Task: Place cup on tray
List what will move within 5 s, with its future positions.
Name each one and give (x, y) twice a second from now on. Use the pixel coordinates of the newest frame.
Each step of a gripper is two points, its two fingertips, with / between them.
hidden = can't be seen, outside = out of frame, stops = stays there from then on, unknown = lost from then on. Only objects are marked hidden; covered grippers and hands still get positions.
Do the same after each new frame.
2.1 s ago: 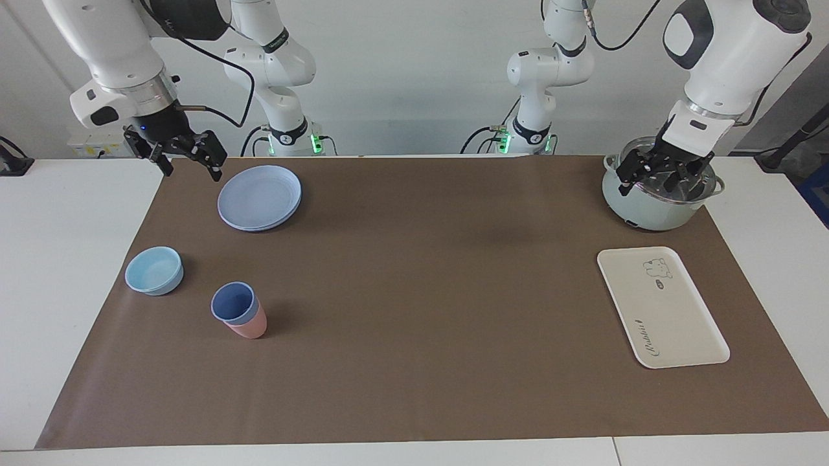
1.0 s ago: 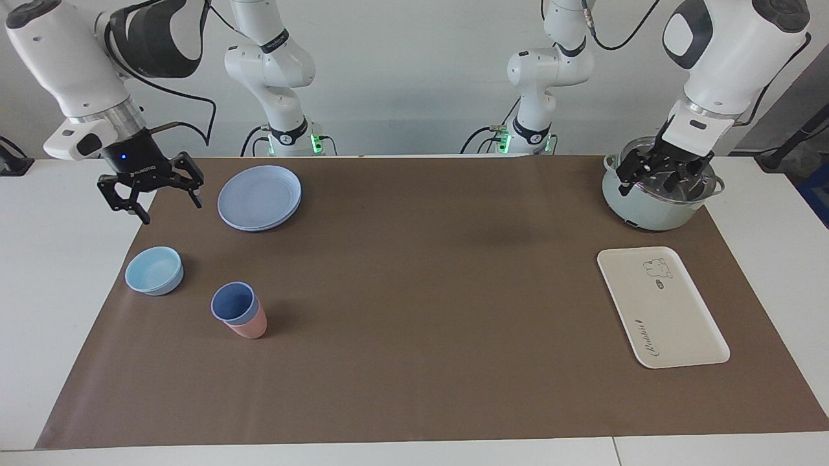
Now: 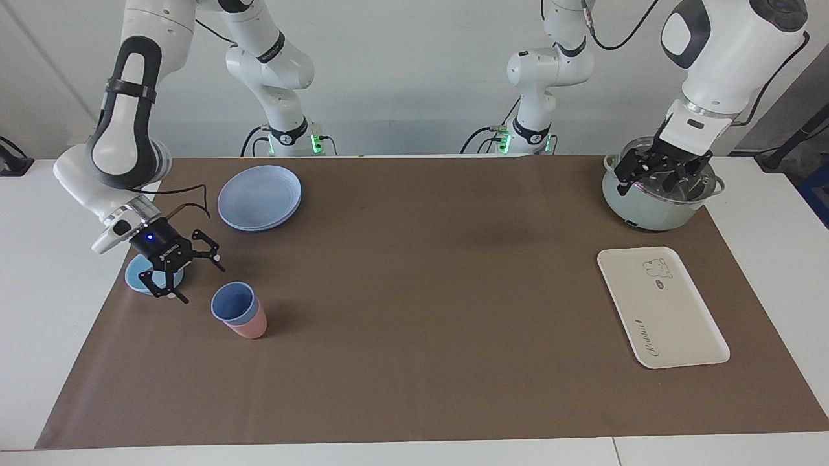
blue cup: (237, 307) (237, 307) (241, 308) (245, 307) (251, 300) (259, 288) (284, 273) (327, 257) (338, 248) stops
pink cup: (244, 317) (244, 317) (247, 318) (252, 318) (257, 311) (263, 296) (282, 277) (316, 258) (322, 250) stops
robot's left gripper: (624, 191)/(666, 188) (620, 191)/(662, 188) (616, 191)/(658, 188) (616, 191)/(658, 188) (615, 191)/(657, 188) (586, 189)/(625, 191) (515, 210)/(544, 213) (413, 224)/(440, 231) (380, 247)/(403, 251) (356, 244)/(377, 248) (359, 245)/(362, 245)
robot's right gripper: (190, 302)/(224, 274) (214, 325)/(246, 296) (231, 333)/(263, 304) (243, 333)/(273, 303) (242, 335)/(269, 310) (253, 318)/(284, 292) (272, 297)/(304, 273) (307, 277)/(339, 258) (311, 264)/(341, 247) stops

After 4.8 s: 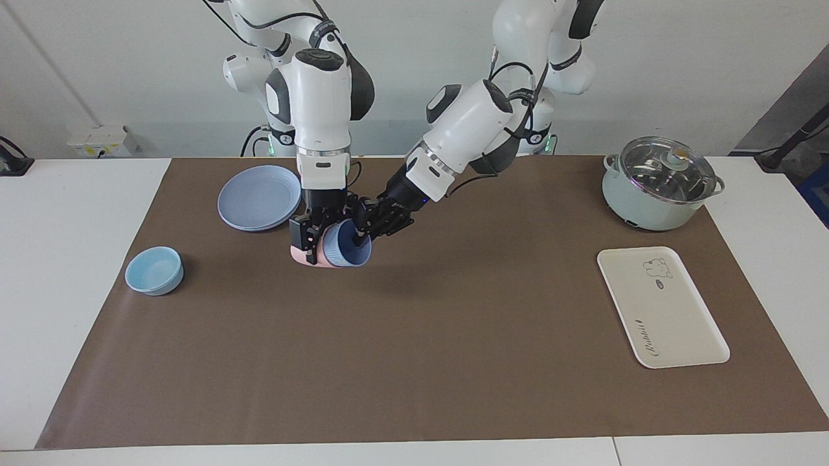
blue cup: (339, 243) (342, 241) (379, 244) (490, 249) (591, 258) (629, 274) (668, 290) (686, 302) stops
pink cup: (320, 247) (324, 245) (326, 245) (313, 260) (296, 276) (280, 283) (264, 291) (249, 297) (238, 302) (234, 312) (235, 320)
robot's left gripper: (354, 243)/(362, 244) (362, 244)/(365, 244) (398, 244)/(401, 244) (509, 255)/(512, 255) (637, 256)/(640, 256) (696, 263)/(699, 263) (703, 285)/(706, 285) (706, 298)/(708, 297) (710, 302)/(729, 298) (697, 268)/(733, 269) (642, 229)/(688, 232)
robot's right gripper: (313, 263)/(341, 246) (316, 261)/(344, 244) (316, 261)/(344, 244) (302, 271)/(334, 255) (269, 299)/(307, 279) (248, 312)/(286, 289) (248, 312)/(286, 289) (245, 315)/(283, 291) (224, 319)/(262, 295) (226, 332)/(259, 307) (222, 337)/(252, 312)

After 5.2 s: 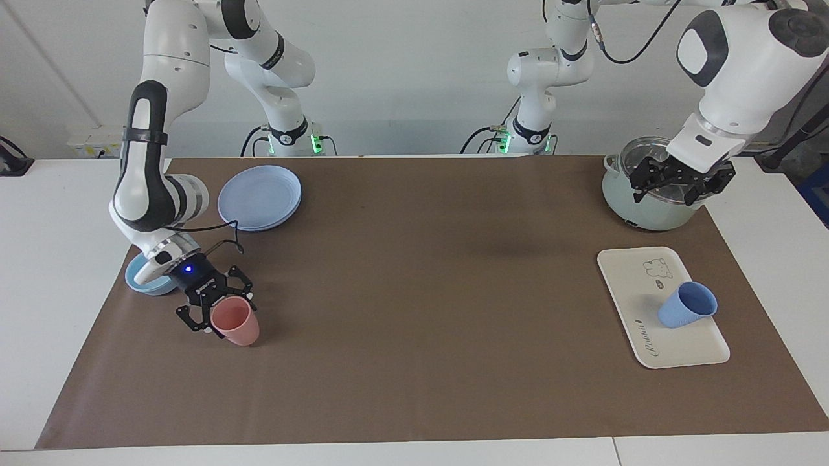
robot's left gripper: (639, 201)/(686, 203) (631, 190)/(676, 188) (622, 193)/(666, 192) (617, 185)/(661, 183) (619, 183)/(662, 181) stops
robot's right gripper: (226, 338)/(255, 313) (227, 340)/(262, 312) (226, 325)/(268, 301) (226, 306)/(270, 286) (199, 299)/(243, 274) (185, 248)/(234, 235) (166, 178)/(214, 181) (158, 172)/(205, 176) (160, 172)/(207, 176) (166, 171)/(213, 175) (168, 169)/(216, 172)

